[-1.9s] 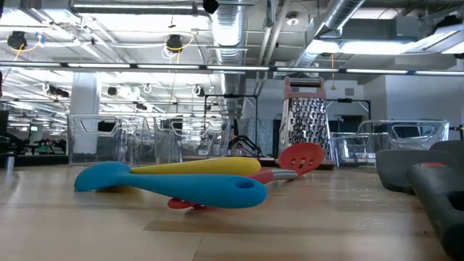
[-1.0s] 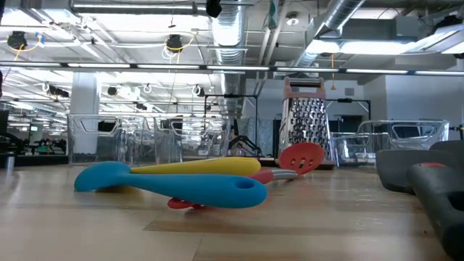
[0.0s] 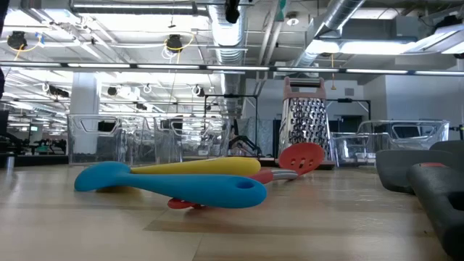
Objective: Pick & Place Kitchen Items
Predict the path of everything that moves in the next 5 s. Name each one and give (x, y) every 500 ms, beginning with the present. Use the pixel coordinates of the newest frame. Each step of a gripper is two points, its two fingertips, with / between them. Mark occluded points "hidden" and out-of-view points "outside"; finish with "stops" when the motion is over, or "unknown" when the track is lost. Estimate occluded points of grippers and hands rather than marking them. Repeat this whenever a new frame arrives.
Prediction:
green-handled utensil: (281, 4) (289, 8) (296, 12) (303, 14) (315, 23) (348, 57) (375, 90) (379, 115) (382, 132) (384, 143) (384, 151)
robot's right gripper: outside outside outside outside outside (341, 34)/(341, 34) (347, 76)/(347, 76) (351, 100)/(351, 100) (355, 122)/(355, 122) (356, 136)/(356, 136) (358, 148)/(358, 148)

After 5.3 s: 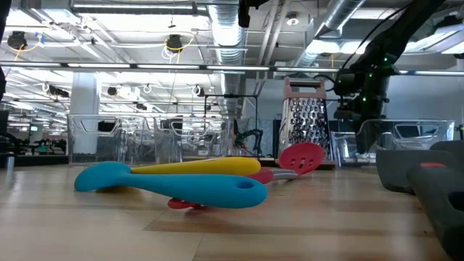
robot's right gripper: (360, 153)/(360, 153) (358, 153)/(359, 153) (355, 135)/(356, 135) (350, 68)/(350, 68) outside outside outside outside outside (333, 28)/(333, 28) (333, 65)/(333, 65)

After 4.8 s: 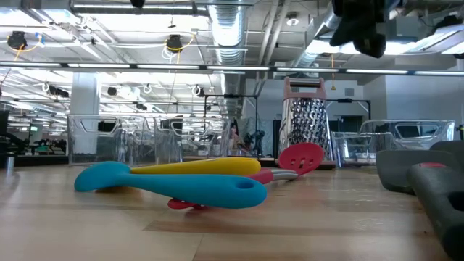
robot's left gripper: outside (185, 8)/(185, 7) outside outside outside (211, 50)/(210, 50) (191, 80)/(191, 80) (175, 83)/(162, 78) (154, 138)/(126, 135) (161, 153)/(130, 152) (167, 202)/(138, 207)
robot's right gripper: (330, 47)/(330, 47) (330, 84)/(330, 84) (294, 62)/(294, 62) (291, 35)/(291, 35) outside outside outside outside stops

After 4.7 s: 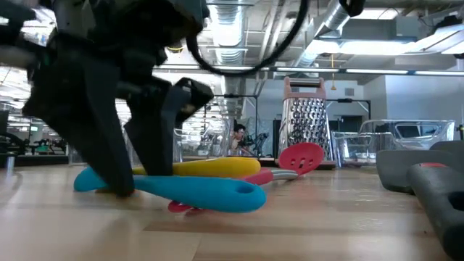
blue silicone spoon: (170, 188) (160, 186) (137, 145) (98, 48) (123, 7) hidden hidden hidden hidden hidden hidden
robot's left gripper: (159, 184)/(128, 187) (163, 203)/(145, 206) (123, 190)/(121, 190) (103, 59)/(102, 58) outside outside outside outside outside stops

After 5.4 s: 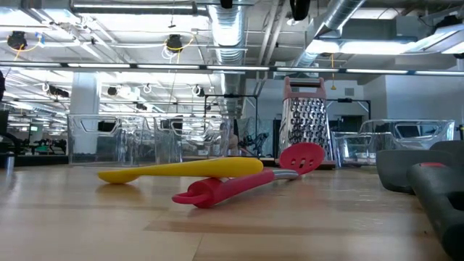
blue silicone spoon: hidden (287, 0) (288, 0) (288, 1) (288, 2) (288, 2) (287, 2) (256, 10) (200, 12) (161, 34) (145, 69)
robot's left gripper: outside outside outside outside outside outside outside outside outside (164, 15)/(164, 15) (160, 69)/(160, 69)

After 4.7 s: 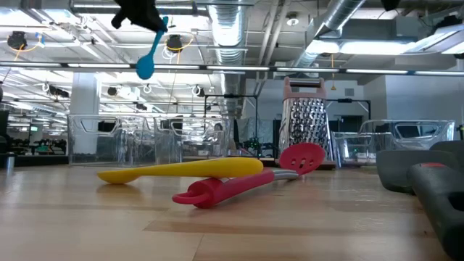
blue silicone spoon: (153, 49) (140, 83) (127, 116) (126, 134) (125, 145) (121, 154) (118, 160) stops
robot's left gripper: (165, 33)/(165, 33) (159, 85)/(160, 85) (146, 113)/(146, 113) (146, 131)/(146, 131) (141, 143)/(142, 143) (134, 145)/(141, 146) (158, 85)/(163, 82) outside outside outside outside

